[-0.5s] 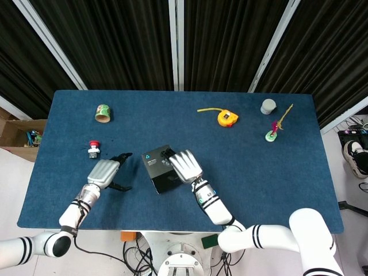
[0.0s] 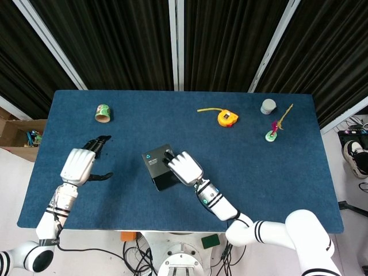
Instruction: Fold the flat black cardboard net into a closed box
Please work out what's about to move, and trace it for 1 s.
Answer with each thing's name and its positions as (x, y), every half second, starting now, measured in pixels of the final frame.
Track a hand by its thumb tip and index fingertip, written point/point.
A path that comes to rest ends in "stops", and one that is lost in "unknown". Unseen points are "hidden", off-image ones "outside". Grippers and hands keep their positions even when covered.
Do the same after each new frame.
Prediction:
left robot hand: (112, 174)/(110, 136) (110, 171)/(108, 133) (88, 172)/(85, 136)
right robot hand: (171, 177)/(163, 160) (166, 177)/(162, 166) (183, 175)/(174, 155)

